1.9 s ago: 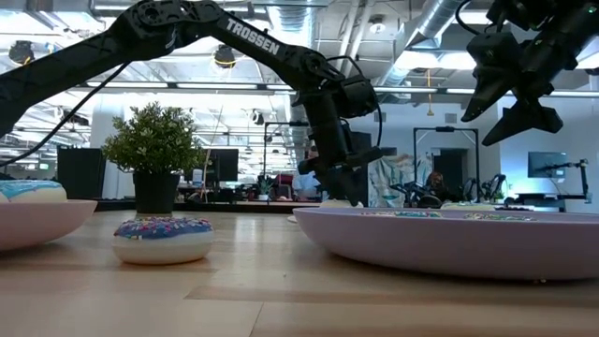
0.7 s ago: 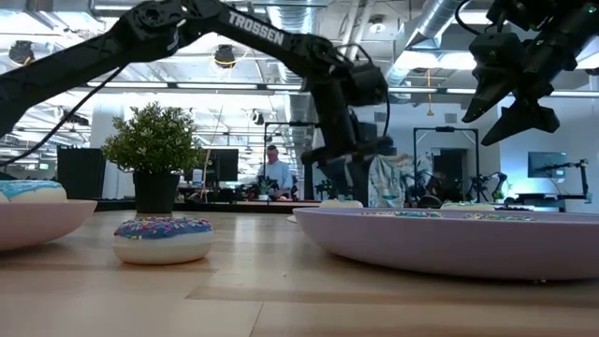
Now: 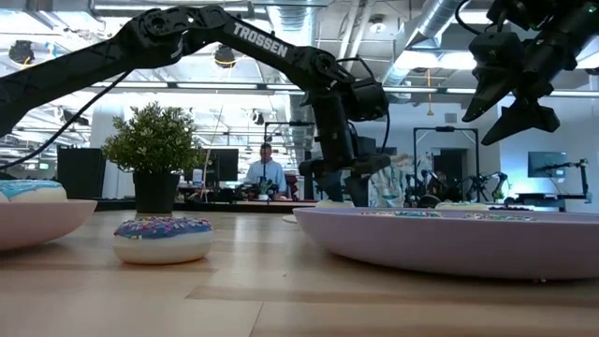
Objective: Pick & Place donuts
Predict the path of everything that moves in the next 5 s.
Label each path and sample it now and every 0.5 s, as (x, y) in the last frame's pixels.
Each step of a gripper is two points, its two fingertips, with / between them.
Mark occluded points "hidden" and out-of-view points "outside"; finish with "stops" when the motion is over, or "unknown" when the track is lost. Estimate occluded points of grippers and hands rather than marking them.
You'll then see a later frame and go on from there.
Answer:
small cream donut: (337, 208) (337, 208) (339, 199) (338, 189) (350, 174) (283, 141) hidden hidden hidden hidden hidden
robot's left gripper: (341, 208)/(359, 210) (342, 207)/(352, 209) (346, 194)/(354, 195) (342, 179)/(350, 180) (363, 161)/(375, 160) (283, 130)/(292, 133) (132, 116)/(138, 118) outside outside outside outside

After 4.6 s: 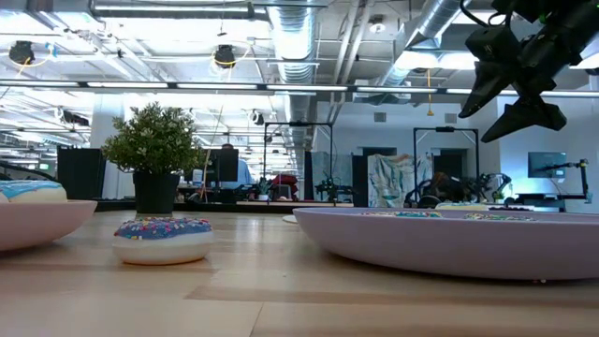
robot's left gripper: outside outside outside outside outside outside outside (320, 12)/(320, 12) (390, 46)/(390, 46) (316, 72)/(316, 72) (232, 59)/(232, 59)
robot's right gripper: (462, 120)/(482, 142) (462, 120)/(482, 142) (462, 120)/(482, 142) (462, 120)/(482, 142) (462, 120)/(482, 142) (463, 120)/(482, 142) (463, 120)/(482, 142) (464, 121)/(479, 141) (462, 120)/(477, 139) (447, 142)/(471, 155) (454, 192)/(483, 195)

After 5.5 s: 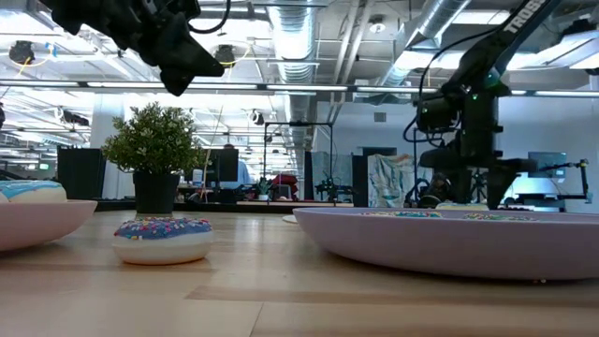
donut with light blue icing: (465, 213) (461, 212) (457, 208) (455, 192) (453, 176) (447, 147) (438, 110) (430, 72) (334, 66) (308, 117) (282, 168)
robot's left gripper: (225, 68)/(225, 68) (227, 65)/(227, 65) (226, 64)/(226, 64) (226, 64)/(226, 64) (227, 66)/(227, 66) (228, 68)/(228, 68) (239, 55)/(239, 55) (250, 27)/(250, 27) (188, 2)/(188, 2) outside (145, 3)/(144, 1)
robot's right gripper: (463, 213)/(489, 215) (460, 215)/(476, 217) (461, 215)/(475, 217) (461, 215)/(475, 217) (452, 192)/(465, 195) (455, 149)/(467, 155) (459, 130)/(468, 138) (428, 83)/(433, 98) (337, 81)/(348, 98) (275, 199)/(294, 206) (280, 176)/(317, 191)

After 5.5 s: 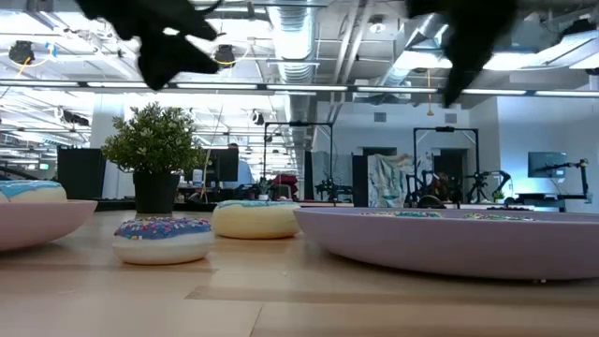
donut with light blue icing: (256, 219) (256, 219) (256, 219) (256, 219) (255, 219) (254, 213) (251, 166) (193, 90) (88, 95) (15, 114) (11, 139)
robot's left gripper: (221, 63)/(218, 33) (268, 104)/(284, 93) (269, 171)/(291, 167) (254, 191)/(268, 191) (239, 215)/(252, 219) (239, 221)/(247, 223) (243, 178)/(249, 177) (202, 89)/(203, 84) (97, 115)/(99, 106) (30, 135)/(28, 128) (19, 153)/(17, 148)
robot's right gripper: (443, 96)/(441, 108) (530, 77)/(526, 109) (533, 74)/(516, 102) (539, 83)/(522, 107) (541, 86)/(523, 109) (541, 86)/(523, 109) (535, 79)/(519, 104) (509, 32)/(494, 73) (484, 20)/(479, 65) (477, 21)/(481, 68) (476, 21)/(481, 68)

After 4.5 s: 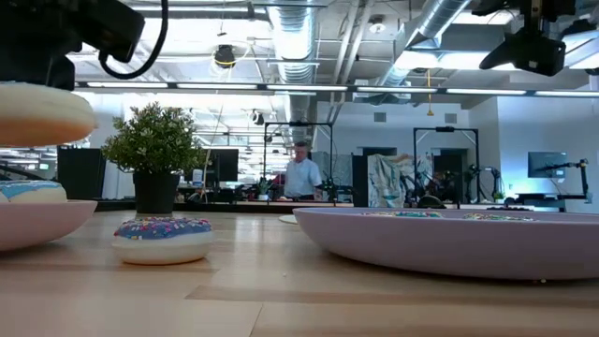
donut with light blue icing: (15, 114) (11, 139) (7, 147) (2, 156) (0, 160) stops
donut with light blue icing: (19, 198) (19, 198) (17, 198) (16, 198) (10, 199) (3, 199) stops
robot's left gripper: (30, 135)/(28, 128) (19, 153)/(17, 148) outside outside outside outside outside outside (113, 60)/(125, 29) (222, 42)/(227, 15) (281, 65)/(289, 46)
robot's right gripper: (477, 21)/(481, 68) (476, 21)/(481, 68) (477, 22)/(482, 69) (478, 23)/(482, 69) (478, 23)/(482, 69) (478, 23)/(481, 69) (478, 23)/(481, 69) (479, 23)/(481, 69) (480, 23)/(480, 69) (480, 23)/(479, 69) (482, 44)/(478, 84)

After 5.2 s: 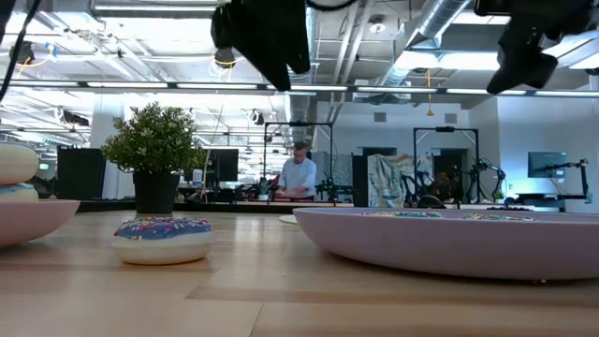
dark blue sprinkled donut: (164, 241) (164, 241) (164, 241) (157, 238) (154, 237) (154, 237) (149, 235) (218, 185) (354, 131) (402, 172) (451, 213)
robot's left gripper: (290, 89)/(306, 72) (259, 163)/(289, 147) (208, 205)/(228, 203) (155, 240)/(169, 259) (147, 239)/(159, 259) (143, 240)/(153, 259) (143, 242)/(152, 255) (182, 208)/(209, 207) (374, 130)/(436, 93) (395, 217)/(472, 189) (414, 210)/(502, 177)
robot's right gripper: (501, 52)/(489, 92) (547, 55)/(524, 93) stops

